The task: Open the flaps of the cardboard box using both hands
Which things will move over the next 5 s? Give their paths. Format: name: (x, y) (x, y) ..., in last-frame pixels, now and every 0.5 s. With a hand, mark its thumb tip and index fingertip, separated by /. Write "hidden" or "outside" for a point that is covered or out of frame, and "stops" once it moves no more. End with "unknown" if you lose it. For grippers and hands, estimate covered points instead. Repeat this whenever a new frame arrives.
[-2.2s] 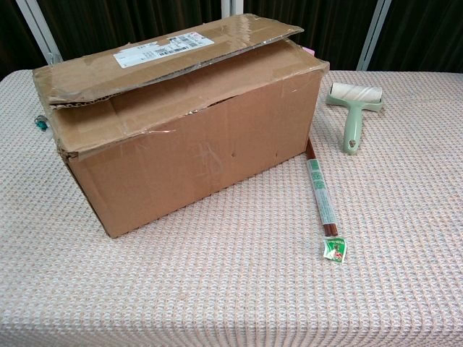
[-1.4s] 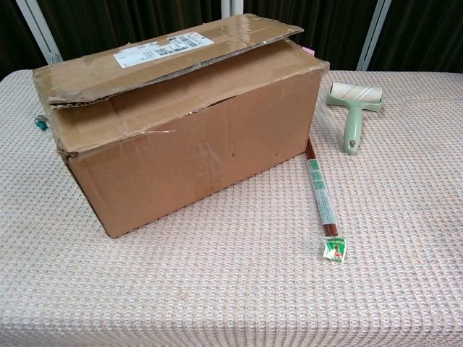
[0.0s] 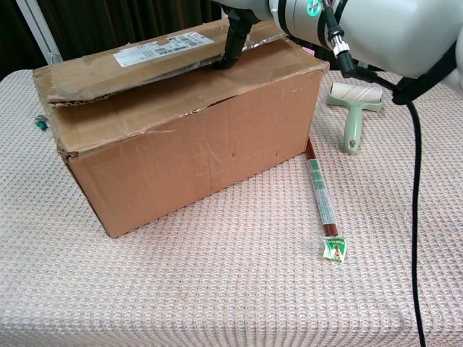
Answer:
brown cardboard box: (181, 123) (177, 117) (177, 118) (181, 123) (181, 123) (181, 123) (181, 123) (181, 123) (180, 119) (177, 113) (178, 111)
left robot hand: outside outside outside outside outside outside (37, 37)/(60, 25) (70, 60)/(94, 30) (79, 34)/(102, 11) outside outside
right robot hand: (212, 66)/(192, 0) (184, 28)/(168, 0) outside outside outside outside outside outside outside outside outside

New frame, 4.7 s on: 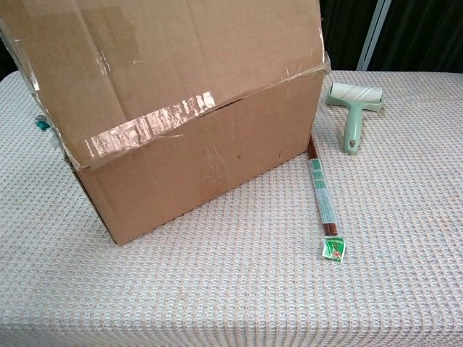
brown cardboard box: (176, 111) (179, 111) (190, 142) (189, 142) (189, 142) (189, 141) (190, 140) (191, 137) (192, 137) (194, 139) (190, 142)
left robot hand: outside outside (145, 55)/(166, 19) (108, 35)/(151, 4) (156, 67)/(187, 0) (193, 67)/(223, 0) (207, 20)/(231, 0) outside outside outside outside

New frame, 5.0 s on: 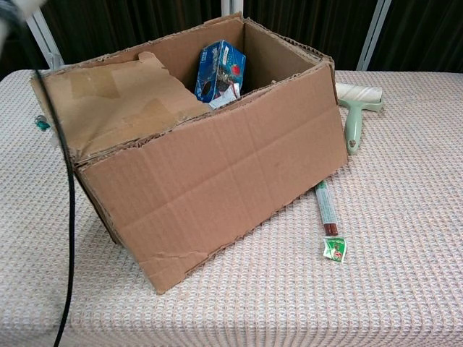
right robot hand: outside outside outside (205, 75)/(174, 23) (168, 75)/(157, 35) (145, 68)/(143, 35) (130, 50)/(131, 18) (123, 19)/(126, 7) (81, 0)/(87, 0) (12, 0)/(14, 0) outside

